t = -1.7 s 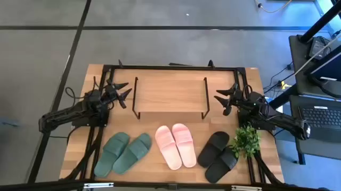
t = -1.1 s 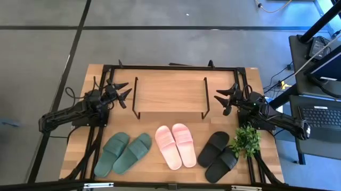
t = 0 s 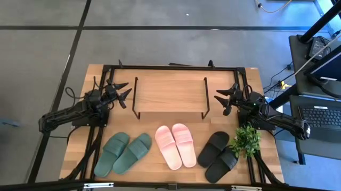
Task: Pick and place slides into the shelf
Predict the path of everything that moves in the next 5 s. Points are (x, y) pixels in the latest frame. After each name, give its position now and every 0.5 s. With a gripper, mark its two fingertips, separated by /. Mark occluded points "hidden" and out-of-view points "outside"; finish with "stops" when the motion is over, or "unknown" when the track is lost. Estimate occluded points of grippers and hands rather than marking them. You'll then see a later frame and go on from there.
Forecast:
robot's right gripper: (214, 96)/(216, 91) (214, 96)/(216, 91) (214, 96)/(216, 91) (219, 96)/(220, 90) (214, 98)/(214, 91) (193, 128)/(191, 121) (184, 145)/(182, 140) (182, 145)/(181, 140) (180, 137)/(180, 132) (180, 134)/(180, 134) (183, 140)/(183, 140)

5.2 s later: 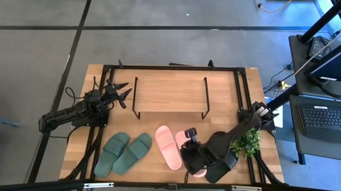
pink slide: (191, 153) (187, 121) (192, 100) (197, 94) stops
robot's right gripper: (185, 143)/(185, 143) (185, 110)/(185, 110) (193, 84)/(193, 84) (196, 83)/(196, 83) (196, 84)/(196, 84) (196, 85)/(196, 84) (195, 87)/(196, 82) (196, 88)/(196, 82) (198, 89)/(198, 82) (196, 90)/(197, 83) (184, 136)/(181, 128)

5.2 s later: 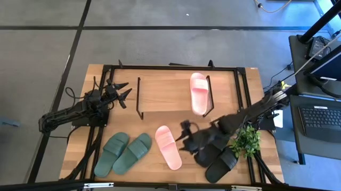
pink slide: (168, 147) (168, 147) (168, 147) (169, 148) (170, 149) (172, 146) (176, 122) (180, 93) stops
robot's right gripper: (178, 149)/(175, 142) (168, 148)/(166, 141) (169, 146)/(167, 140) (168, 143)/(166, 137) (168, 140)/(167, 138) (169, 144)/(169, 144) (177, 105)/(177, 105) (182, 82)/(183, 82) (178, 84)/(178, 84) (179, 84)/(179, 84) (183, 83)/(183, 83)

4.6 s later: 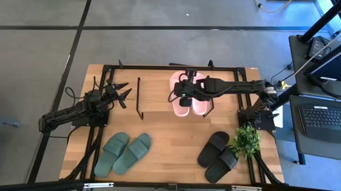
robot's right gripper: (180, 83)/(180, 83) (184, 83)/(184, 83) (183, 84)/(183, 84) (184, 85)/(184, 84) (183, 87)/(184, 81) (183, 87)/(184, 82) (185, 92)/(186, 86) (185, 121)/(186, 114) (200, 154)/(201, 148) (215, 164)/(219, 159) (220, 166)/(224, 162)

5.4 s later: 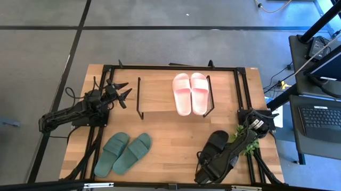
black slide: (223, 162) (223, 161) (222, 160) (222, 160) (222, 160) (207, 154) (193, 149) (179, 143) (183, 139) (187, 135) (190, 131)
robot's right gripper: (222, 165)/(226, 161) (224, 164)/(228, 160) (227, 160)/(231, 157) (229, 159)/(229, 159) (229, 160)/(229, 160) (219, 173)/(219, 173) (204, 172)/(204, 172) (182, 136)/(182, 136) (188, 124)/(188, 124) (191, 124)/(192, 123) (190, 127)/(192, 123)

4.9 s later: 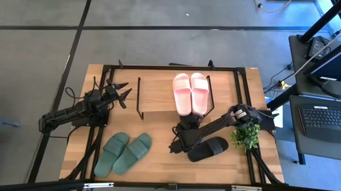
black slide: (190, 132) (191, 131) (191, 131) (191, 131) (189, 122) (187, 116) (187, 113) (187, 110) stops
robot's right gripper: (191, 126)/(192, 123) (189, 141)/(191, 135) (195, 155)/(195, 149) (194, 150)/(194, 145) (190, 139)/(190, 134) (189, 132)/(189, 126) (188, 127)/(189, 122) (188, 130)/(189, 125) (186, 134)/(188, 128) (198, 118)/(201, 112) (216, 103)/(221, 99)

